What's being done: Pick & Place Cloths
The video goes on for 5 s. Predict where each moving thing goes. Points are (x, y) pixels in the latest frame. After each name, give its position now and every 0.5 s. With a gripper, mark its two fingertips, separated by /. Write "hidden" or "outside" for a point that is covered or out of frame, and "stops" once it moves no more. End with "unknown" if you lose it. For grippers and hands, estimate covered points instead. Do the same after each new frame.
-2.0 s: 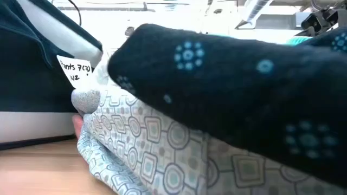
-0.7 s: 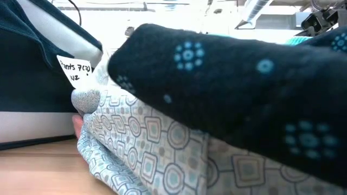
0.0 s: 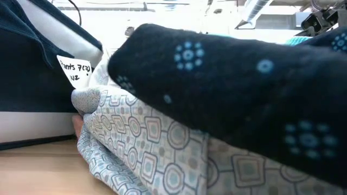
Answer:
bright blue cloth: hidden hidden hidden hidden hidden hidden hidden hidden hidden (136, 42) (131, 31)
robot's left gripper: (94, 47)/(94, 46) (95, 42)/(95, 42) (94, 32)/(94, 32) outside outside (146, 39)/(149, 32) (150, 66)/(153, 64) (145, 82)/(149, 81) (137, 94)/(138, 94) (146, 41)/(146, 41) outside
robot's right gripper: (271, 48)/(270, 50) (271, 48)/(270, 50) (270, 41)/(269, 43) (272, 25)/(270, 27) (271, 25)/(270, 28) (271, 25)/(270, 28) (271, 27)/(269, 30) (271, 27)/(269, 30) (271, 27)/(269, 30) (270, 27)/(269, 30) (269, 31)/(268, 34)

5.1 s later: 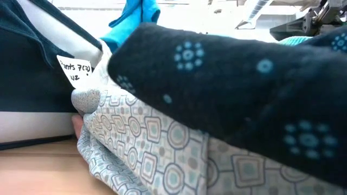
robot's left gripper: outside (157, 27)/(157, 27) (163, 56)/(163, 56) (162, 57)/(164, 57) (154, 49)/(159, 47) (144, 25)/(145, 12) (136, 19)/outside (148, 39)/(140, 20) (164, 42)/(156, 24) outside outside
robot's right gripper: (269, 31)/(268, 34) (269, 31)/(268, 34) (269, 31)/(268, 34) (269, 31)/(268, 34) (269, 31)/(268, 34) (269, 31)/(268, 34) (269, 31)/(268, 34) (269, 32)/(268, 35) (270, 28)/(269, 31) outside (229, 9)/(229, 9)

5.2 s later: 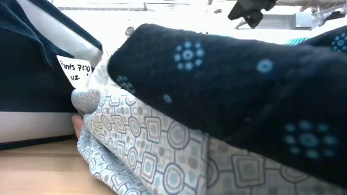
turquoise cloth: (277, 51) (277, 51) (277, 51) (277, 51) (239, 42) (215, 35) (192, 27) (165, 25) (154, 34) (167, 43) hidden
robot's left gripper: outside outside outside (79, 2)/(79, 2) (78, 1)/(78, 1) (79, 11)/(79, 11) (81, 26)/(81, 26) (79, 21)/(79, 21) stops
robot's right gripper: (228, 20)/(228, 20) (235, 32)/(229, 43) (233, 65)/(227, 78) (245, 92)/(246, 96) (202, 37)/(202, 37) outside outside outside outside (172, 33)/(172, 33) (157, 74)/(158, 74)

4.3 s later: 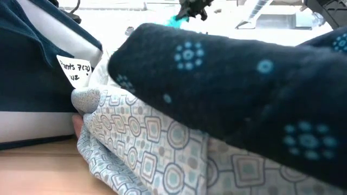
robot's left gripper: (79, 21)/(79, 21) (80, 20)/(80, 20) (80, 20)/(80, 20) (81, 21)/(81, 21) (81, 21)/(81, 21) (79, 19)/(79, 19) (79, 19)/(79, 19) (79, 19)/(79, 19) (79, 19)/(79, 19) (82, 17)/(82, 17) (90, 9)/(90, 9)
robot's right gripper: (176, 20)/(176, 20) (159, 54)/(159, 54) (165, 94)/(165, 94) (166, 84)/(170, 85) (142, 39)/(147, 44) (121, 65)/(126, 68) (126, 72)/(132, 74) (132, 81)/(136, 81) (143, 53)/(143, 53) (161, 84)/(161, 84) (161, 102)/(162, 103)

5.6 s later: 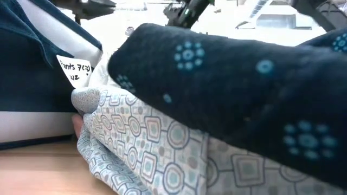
robot's left gripper: (118, 13)/(119, 9) (166, 45)/(166, 45) (168, 86)/(168, 86) (165, 87)/(165, 87) (163, 70)/(163, 70) (164, 89)/(164, 89) (168, 59)/(168, 59) (170, 88)/(170, 88) (167, 91)/(167, 91) (167, 109)/(167, 109) (166, 107)/(166, 107)
robot's right gripper: (162, 42)/(168, 47) outside outside outside outside outside outside outside stops

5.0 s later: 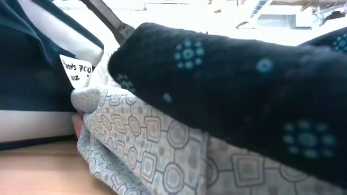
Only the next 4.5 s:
navy floral cloth: (244, 93) (244, 93) (244, 93) (244, 93) (244, 93) (244, 93) (244, 93) (244, 93) (237, 77) (163, 53)
robot's left gripper: (166, 107)/(166, 107) (165, 115)/(165, 115) (166, 104)/(166, 104) (173, 57)/(173, 57) outside outside outside (100, 2)/outside outside outside
robot's right gripper: outside outside outside outside outside (239, 45)/(239, 48) (218, 72)/(227, 81) (213, 110)/(219, 111) (188, 29)/(188, 29) outside

